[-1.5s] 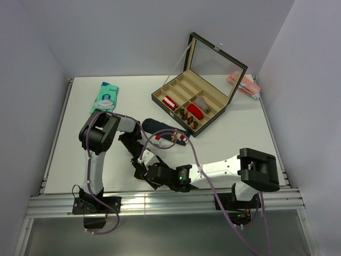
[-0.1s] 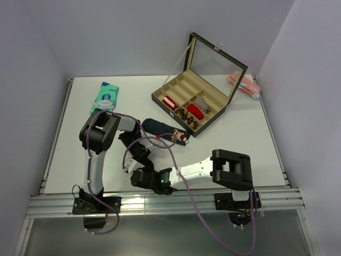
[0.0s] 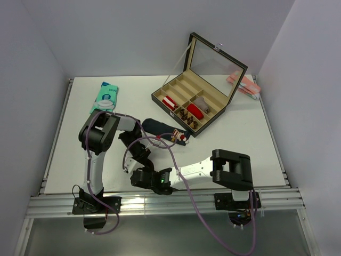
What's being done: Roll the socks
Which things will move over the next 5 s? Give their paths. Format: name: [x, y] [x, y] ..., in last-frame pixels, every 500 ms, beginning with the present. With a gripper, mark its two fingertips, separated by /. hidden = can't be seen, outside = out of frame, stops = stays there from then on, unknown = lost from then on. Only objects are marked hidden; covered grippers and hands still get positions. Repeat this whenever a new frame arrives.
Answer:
brown sock: [145, 168] [145, 168] [144, 167] [146, 166] [150, 164] [151, 163] [151, 163] hidden hidden hidden [158, 163]
robot's left gripper: [144, 175]/[144, 176] [140, 165]/[140, 166] [135, 152]/[136, 154] [131, 138]/[133, 141] [115, 115]/[122, 122] [134, 143]/[137, 158] [144, 157]/[144, 174] [149, 159]/[150, 173] [152, 163]/[152, 165] [154, 164]/[154, 166] [155, 163]/[154, 164]
robot's right gripper: [144, 178]/[147, 172] [143, 174]/[146, 170] [144, 174]/[146, 171] [147, 172]/[150, 169] [151, 170]/[153, 168] [151, 167]/[154, 167] [152, 167]/[154, 166] [152, 166]/[154, 166] [154, 165]/[156, 165] [162, 156]/[169, 155] [183, 148]/[190, 149]

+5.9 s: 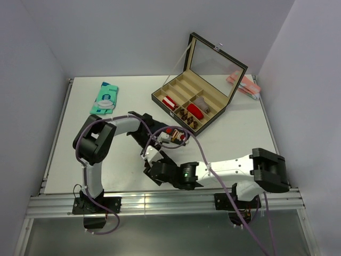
robot's left gripper: [156, 166]/[156, 167] [153, 171]/[153, 172] [152, 172]/[152, 172] [151, 172]/[151, 172] [151, 168]/[150, 170] [149, 157]/[148, 161] [137, 132]/[138, 134] [135, 124]/[137, 128] [131, 115]/[134, 118] stops
robot's right gripper: [154, 173]/[162, 163] [155, 175]/[162, 164] [154, 175]/[160, 164] [154, 173]/[156, 169] [154, 171]/[156, 168] [158, 166]/[160, 163] [167, 153]/[170, 151] [174, 116]/[177, 114] [185, 85]/[188, 83] [181, 87]/[184, 85] [179, 95]/[181, 93]

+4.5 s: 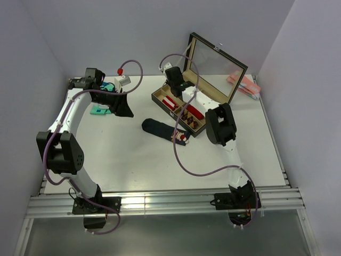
navy patterned sock: [166, 132] [166, 132] [166, 132] [166, 132] [166, 132] [166, 132] [166, 132] [166, 132] [166, 132] [164, 135] [156, 143]
robot's left gripper: [131, 112]/[134, 115] [131, 113]/[134, 116] [131, 114]/[134, 117] [131, 115]/[134, 118] [134, 115]/[136, 118] [135, 115]/[137, 118] [135, 114]/[138, 117] [146, 119]/[152, 124] [162, 125]/[169, 130] [164, 125]/[169, 130] [156, 136]/[157, 144]
robot's right gripper: [181, 88]/[184, 86] [179, 95]/[181, 93] [175, 98]/[177, 96] [179, 101]/[182, 99] [180, 103]/[183, 101] [177, 102]/[185, 99] [182, 88]/[191, 85] [193, 95]/[202, 94] [201, 106]/[211, 107] [202, 110]/[211, 111] [201, 114]/[211, 114]

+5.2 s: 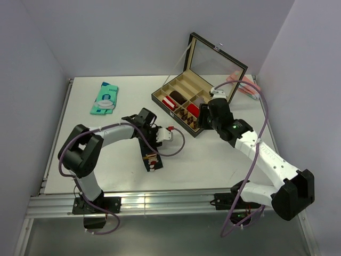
robot's left gripper: [154, 141]/[154, 148] [154, 135]/[155, 145] [146, 134]/[152, 143] [152, 149]/[156, 160] [151, 157]/[155, 167] [152, 161]/[154, 171] [156, 162]/[157, 164] [151, 166]/[151, 167] [143, 166]/[143, 167] stops
robot's right gripper: [198, 120]/[207, 120] [193, 122]/[202, 122] [193, 121]/[202, 122] [195, 125]/[204, 126] [195, 125]/[204, 126] [195, 126]/[203, 127] [196, 128]/[202, 128] [193, 131]/[199, 131] [178, 144]/[182, 142] [157, 167]/[162, 161] [144, 167]/[149, 160]

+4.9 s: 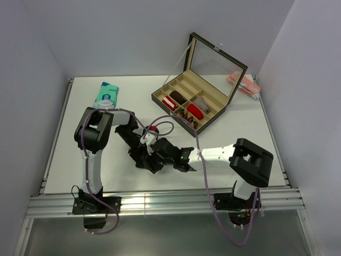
navy patterned sock: [148, 148] [148, 148] [149, 149] [153, 153] [154, 153] [156, 153] [156, 153] [156, 153] [159, 151] [162, 149] [159, 160]
robot's left gripper: [143, 166]/[143, 166] [143, 166]/[143, 166] [142, 164]/[143, 165] [137, 147]/[137, 149] [134, 141]/[137, 149] [141, 156]/[142, 165] [145, 161]/[145, 171] [149, 161]/[148, 167] [153, 166]/[153, 166] [154, 167]/[154, 167] [153, 178]/[153, 178]
robot's right gripper: [145, 167]/[150, 160] [145, 169]/[149, 164] [146, 166]/[146, 166] [152, 171]/[152, 171] [152, 168]/[152, 168] [151, 169]/[152, 169] [152, 167]/[152, 167] [153, 166]/[153, 167] [155, 164]/[160, 165] [172, 142]/[179, 144] [192, 143]/[198, 144]

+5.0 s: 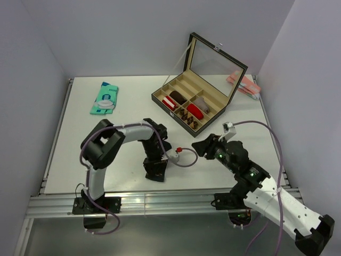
navy patterned sock: [159, 161] [156, 160] [155, 159] [155, 159] [154, 159] [156, 156] stops
robot's left gripper: [153, 178]/[153, 178] [149, 176]/[149, 176] [148, 175]/[148, 175] [149, 175]/[149, 175] [148, 175]/[149, 175] [152, 162]/[153, 163] [141, 132]/[144, 136] [145, 145]/[148, 157] [150, 157]/[151, 170] [153, 166]/[153, 174] [154, 165]/[154, 168]
robot's right gripper: [192, 144]/[198, 145] [182, 161]/[189, 158] [160, 173]/[167, 166] [151, 180]/[157, 172] [152, 175]/[152, 174] [156, 168]/[156, 168] [155, 170]/[155, 170] [158, 170]/[158, 170] stops

